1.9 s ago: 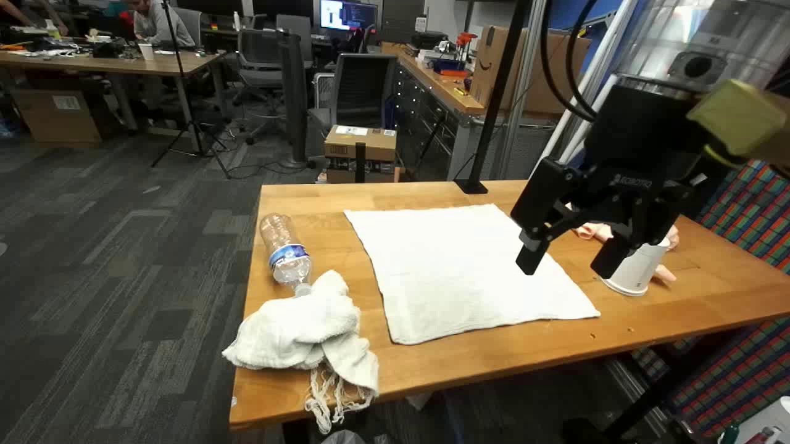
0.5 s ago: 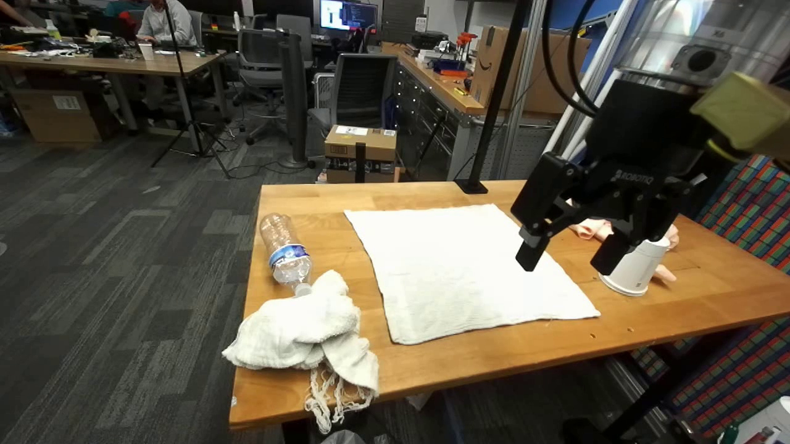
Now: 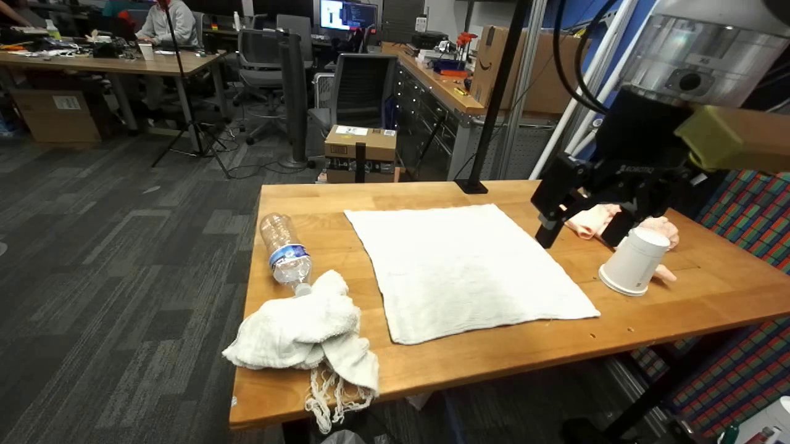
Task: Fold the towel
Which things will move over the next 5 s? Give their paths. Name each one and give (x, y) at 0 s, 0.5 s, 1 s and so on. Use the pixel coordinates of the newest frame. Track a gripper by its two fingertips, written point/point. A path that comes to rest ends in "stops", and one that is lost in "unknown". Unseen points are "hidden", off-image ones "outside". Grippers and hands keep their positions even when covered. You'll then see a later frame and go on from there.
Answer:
gripper: (607, 241)/(545, 244) (614, 230)/(565, 227) (606, 240)/(562, 237) (605, 263)/(559, 259) (611, 294)/(563, 289) (611, 312)/(562, 306) (605, 312)/(556, 305) (582, 305)/(560, 302) (575, 305)/(571, 305) (583, 291)/(579, 291) (566, 262)/(562, 263)

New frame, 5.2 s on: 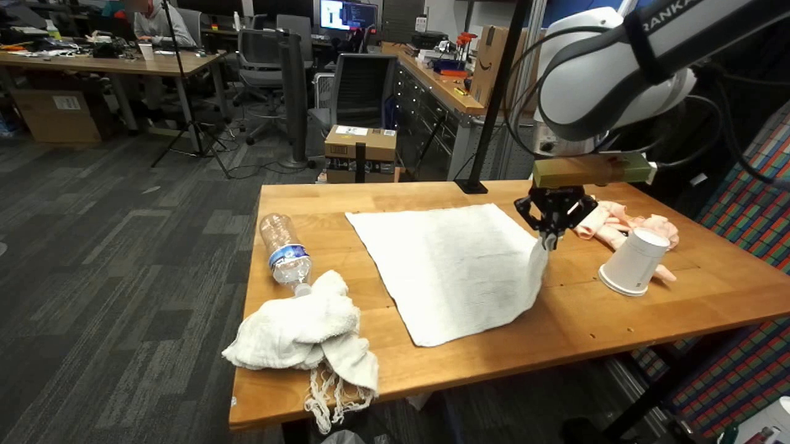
white square towel: (454, 265) (442, 261) (431, 256) (422, 252) (416, 249) stops
gripper: (551, 247)/(548, 247) (495, 214)/(492, 214) (442, 200)/(439, 201) (401, 199)/(398, 199) (377, 196)/(374, 197) (373, 197)/(370, 197) (368, 201)/(365, 201) (363, 208)/(360, 208) (366, 208)/(364, 208) (366, 220)/(363, 220) (363, 229)/(356, 228)

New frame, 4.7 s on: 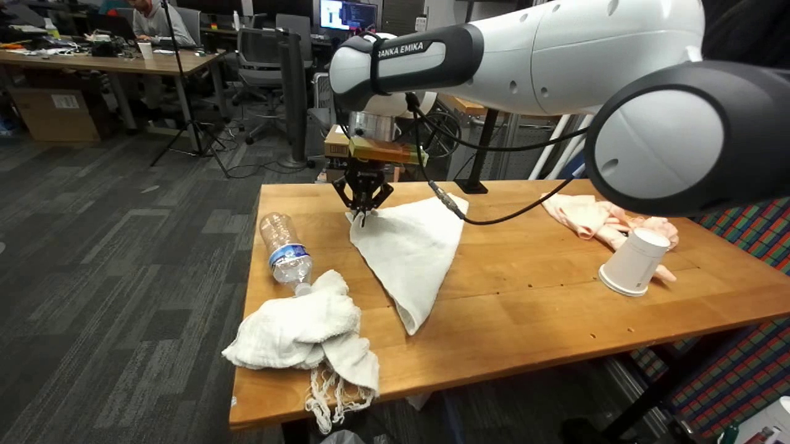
gripper: (362, 226)/(359, 226) (368, 222)/(353, 222) (397, 191)/(363, 188) (436, 172)/(402, 169) (463, 176)/(431, 172) (482, 193)/(451, 188) (481, 206)/(450, 202) (477, 213)/(446, 210) (472, 206)/(441, 202) (475, 207)/(445, 203) (477, 209)/(450, 205)

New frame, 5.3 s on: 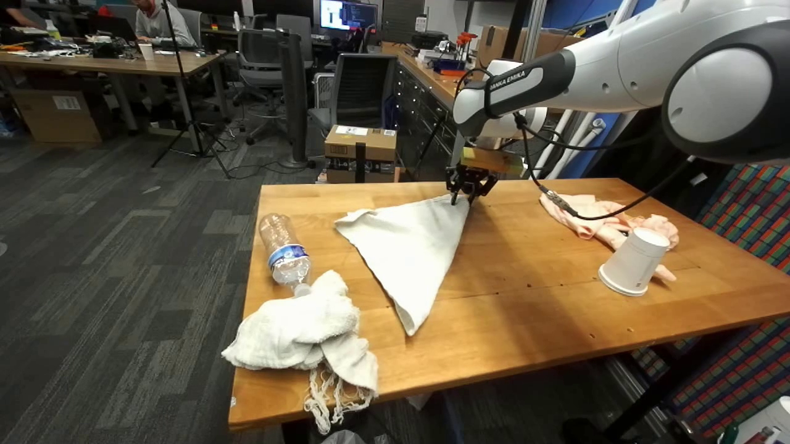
white square towel: (410, 249) (410, 249) (410, 246) (411, 244) (411, 242) (408, 241) (407, 241) (404, 244) (401, 256) (398, 269) (396, 276)
gripper: (469, 206)/(454, 204) (455, 205)/(454, 205) (453, 185)/(452, 185) (453, 175)/(452, 175) (446, 170)/(445, 170) (441, 171)/(440, 171) (436, 172)/(435, 172) (431, 181)/(430, 182) (435, 232)/(434, 233) (441, 285)/(440, 285) (431, 302)/(430, 302)

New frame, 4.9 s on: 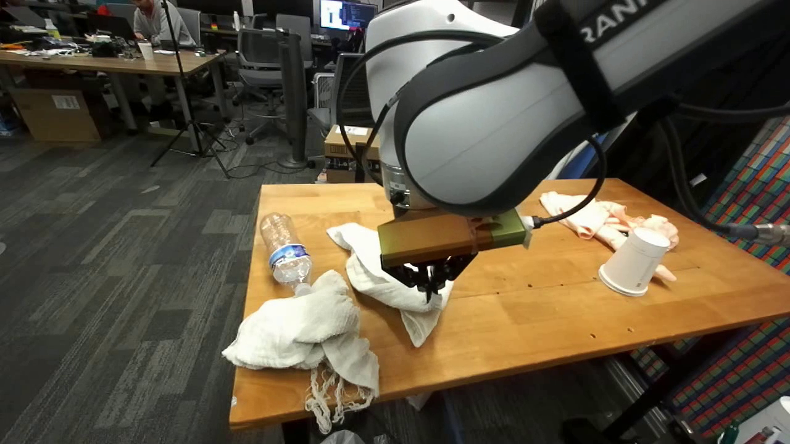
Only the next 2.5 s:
gripper: (433, 298)/(431, 298) (438, 307)/(436, 307) (456, 312)/(455, 312) (455, 312)/(444, 314) (486, 282)/(443, 286) (554, 245)/(498, 231)

